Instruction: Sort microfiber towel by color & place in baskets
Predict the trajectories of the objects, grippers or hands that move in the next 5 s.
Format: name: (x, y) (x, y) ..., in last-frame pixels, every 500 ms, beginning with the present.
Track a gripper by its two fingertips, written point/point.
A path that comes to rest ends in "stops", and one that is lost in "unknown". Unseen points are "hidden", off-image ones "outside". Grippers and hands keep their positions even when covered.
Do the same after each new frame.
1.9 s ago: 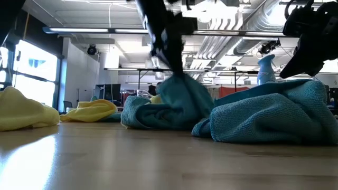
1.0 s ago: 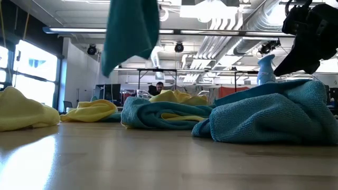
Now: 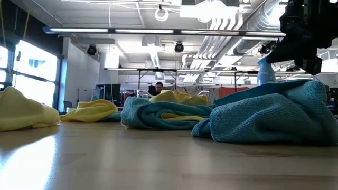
robot's left gripper: outside outside outside outside outside outside outside outside (68, 8)/outside (136, 21)/(138, 14) (156, 42)/(158, 38)
robot's right gripper: (267, 61)/(267, 61) (259, 71)/(259, 71) (251, 74)/(251, 74) (249, 71)/(249, 71) (250, 71)/(250, 71) (250, 71)/(250, 71) (250, 71)/(250, 71) (250, 71)/(250, 71) (248, 72)/(248, 72) (245, 79)/(245, 84) (272, 90)/(270, 93)

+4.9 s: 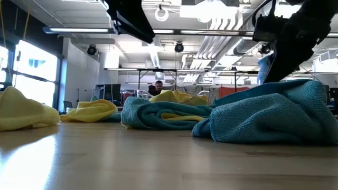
teal microfiber towel: (272, 115) (272, 115) (258, 114) (231, 90) (194, 55) (189, 50) (186, 51) (180, 46) (167, 48) (120, 39) (49, 20)
robot's left gripper: (152, 42)/(154, 38) (158, 49)/(158, 44) (158, 49)/(158, 43) (178, 11)/(178, 4) outside outside outside (179, 7)/outside (177, 11)/(177, 10) (141, 4)/(141, 4) outside
robot's right gripper: (266, 86)/(263, 90) (274, 120)/(272, 120) (266, 136)/(266, 136) (233, 48)/(233, 48) outside outside outside outside outside (202, 38)/(203, 38) (184, 55)/(184, 55)

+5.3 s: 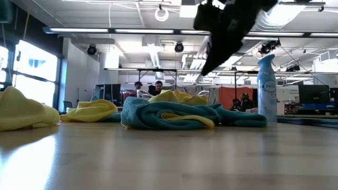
robot's right gripper: (202, 75)/(202, 75) (210, 69)/(210, 69) (210, 68)/(210, 68) (208, 69)/(208, 69) (203, 61)/(203, 61) (205, 58)/(205, 58) stops

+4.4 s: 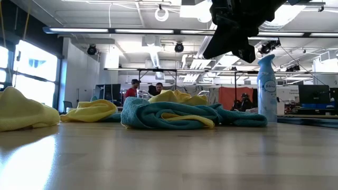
robot's left gripper: outside outside outside outside outside outside outside outside (40, 41)/(36, 37) (83, 56)/(83, 52) (55, 92)/(56, 91)
robot's right gripper: (205, 57)/(205, 57) (205, 57)/(205, 57) (205, 57)/(205, 57) (205, 58)/(205, 58) (205, 58)/(205, 58) (205, 58)/(205, 58) (206, 58)/(206, 58) (213, 62)/(213, 62) (266, 96)/(266, 96) (289, 88)/(289, 88) (271, 74)/(271, 74)

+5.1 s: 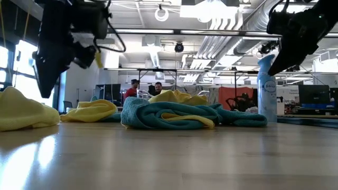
yellow microfiber towel: (22, 112) (24, 114) (47, 106) (103, 86) (158, 66) (164, 80) (159, 98) (159, 99) (159, 99) (157, 94) (157, 94)
robot's left gripper: (46, 97)/(47, 97) (27, 119)/(27, 121) (60, 106)/(61, 106) (129, 40)/(129, 40) (171, 36)/(171, 36) (163, 84)/(163, 84) (152, 99)/(152, 99) (154, 98)/(155, 98) (154, 101)/(155, 102) (153, 77)/(154, 77) (162, 79)/(162, 79)
robot's right gripper: (269, 75)/(269, 75) (267, 76)/(267, 76) (266, 76)/(266, 76) (266, 76)/(266, 76) (262, 73)/(262, 73) (261, 73)/(261, 73) (260, 72)/(260, 72) stops

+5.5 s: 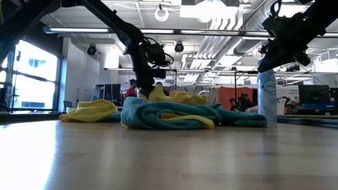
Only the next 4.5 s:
robot's left gripper: (151, 105)/(151, 106) (152, 94)/(153, 95) (148, 65)/(149, 64) (138, 65)/(139, 64) (141, 69)/(143, 67) (142, 83)/(146, 81) (138, 104)/(143, 103) (139, 103)/(144, 102) (139, 106)/(143, 105) (144, 102)/(144, 102)

